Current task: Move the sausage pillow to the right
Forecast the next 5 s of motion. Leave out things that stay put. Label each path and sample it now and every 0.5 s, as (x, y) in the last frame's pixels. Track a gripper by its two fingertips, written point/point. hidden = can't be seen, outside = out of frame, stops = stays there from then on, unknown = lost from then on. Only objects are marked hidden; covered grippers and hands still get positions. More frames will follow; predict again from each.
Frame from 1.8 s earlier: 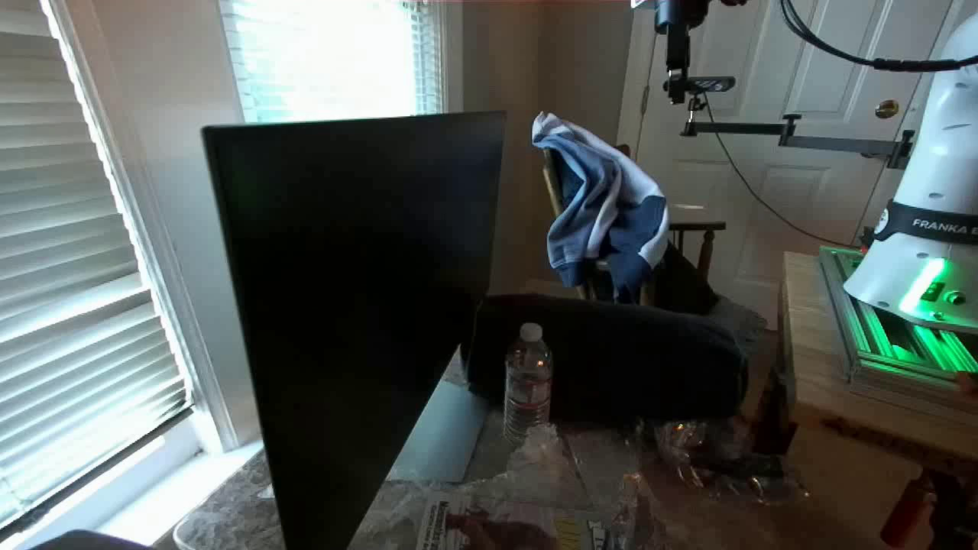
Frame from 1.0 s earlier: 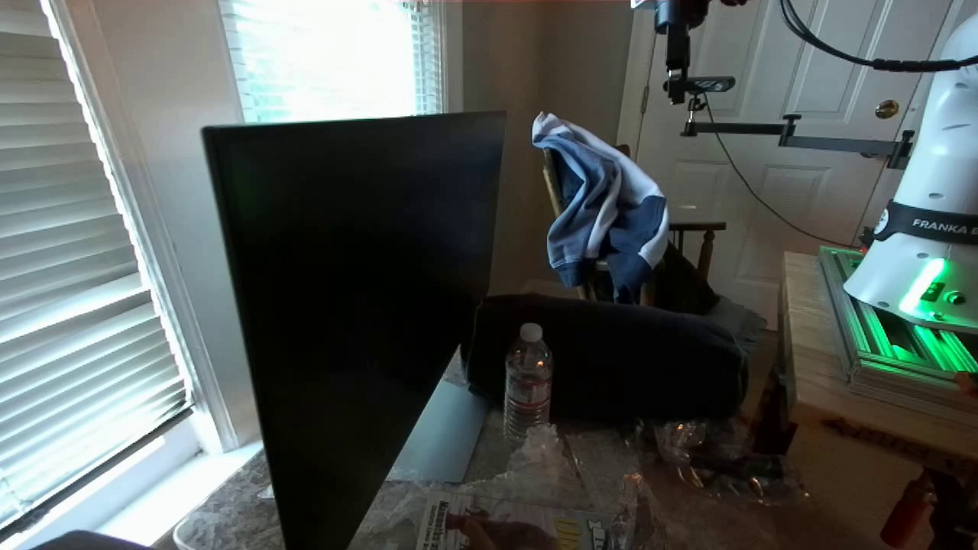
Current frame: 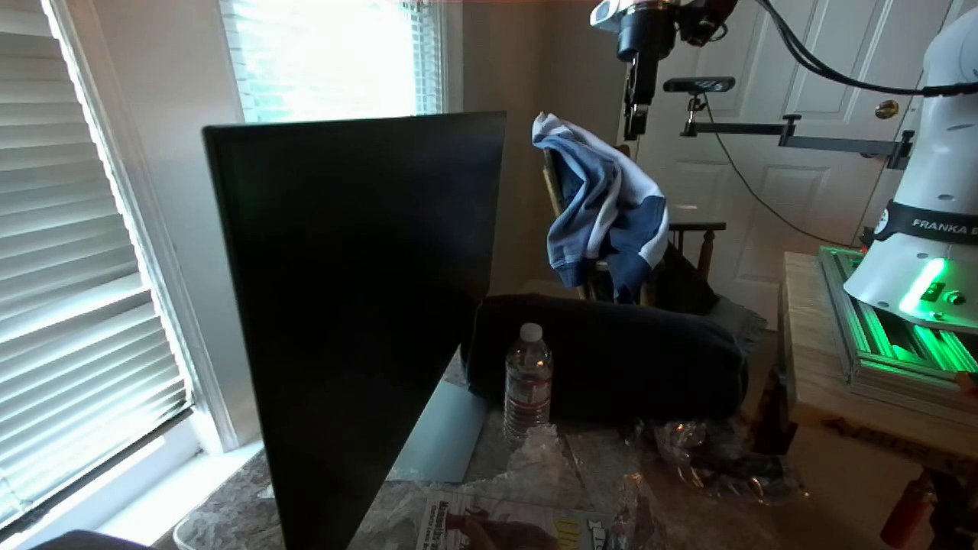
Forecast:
dark navy sausage pillow: (607, 359) (607, 359) (607, 359) (607, 359) (607, 359) (607, 359) (607, 359) (608, 358) (625, 349) (642, 338) (646, 296)
gripper: (630, 140)/(635, 136) (605, 199)/(624, 201) (593, 253)/(608, 261) (584, 278)/(587, 296) (577, 298)/(577, 321) (574, 308)/(574, 332) (573, 318)/(573, 332) (577, 327)/(577, 330) (600, 326)/(601, 328) (615, 300)/(616, 302) (625, 258)/(626, 258)

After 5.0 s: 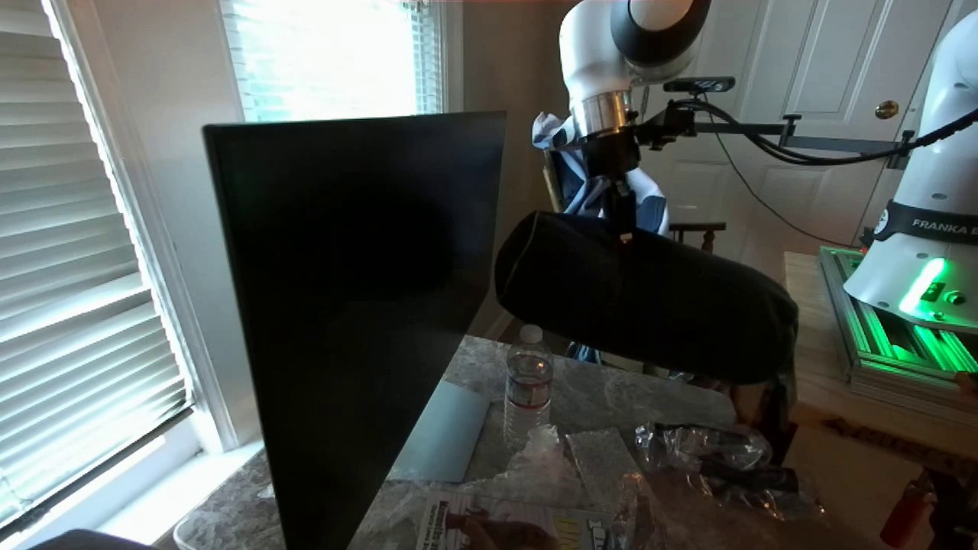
dark navy sausage pillow: (646, 296) (680, 254) (685, 209) (681, 163) (667, 123) (653, 116) (633, 124) (627, 129) (627, 132) (618, 138) (606, 143)
gripper: (625, 258)/(626, 258) (652, 217)/(653, 217) (668, 171)/(669, 170) (666, 129)/(666, 128) (660, 86)/(659, 85) (647, 82)/(644, 81) (626, 95)/(622, 94) (626, 97)/(623, 97) (626, 98)/(622, 98) (617, 107)/(613, 106) (607, 110)/(603, 110)

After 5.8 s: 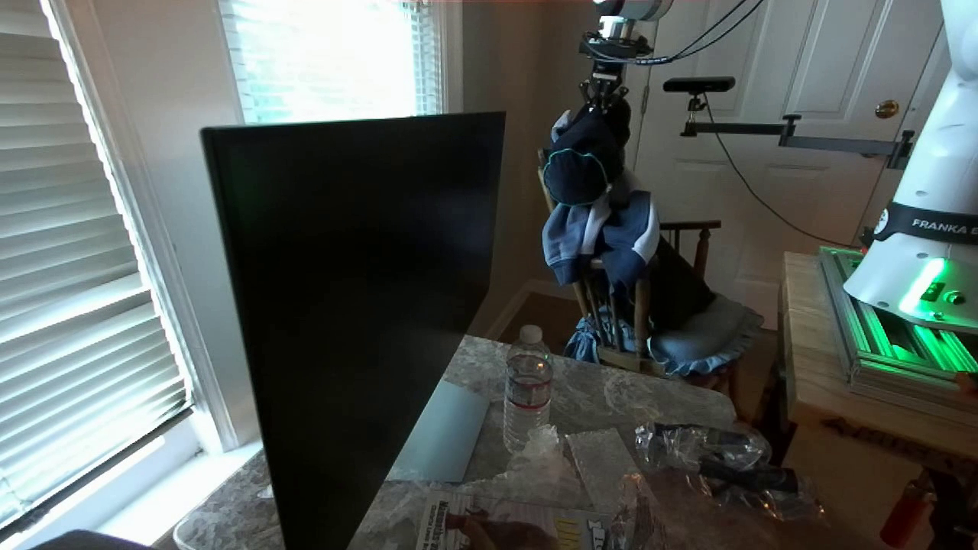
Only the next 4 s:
dark navy sausage pillow: (587, 151) (584, 167) (591, 176) (601, 183) (608, 186) (615, 187) stops
gripper: (599, 124)/(595, 123) (600, 142)/(597, 142) (611, 155)/(607, 155) (621, 168)/(618, 169) (625, 176)/(622, 176) (628, 168)/(613, 170) (637, 122)/(606, 126) (666, 89)/(634, 97) (693, 70)/(665, 79)

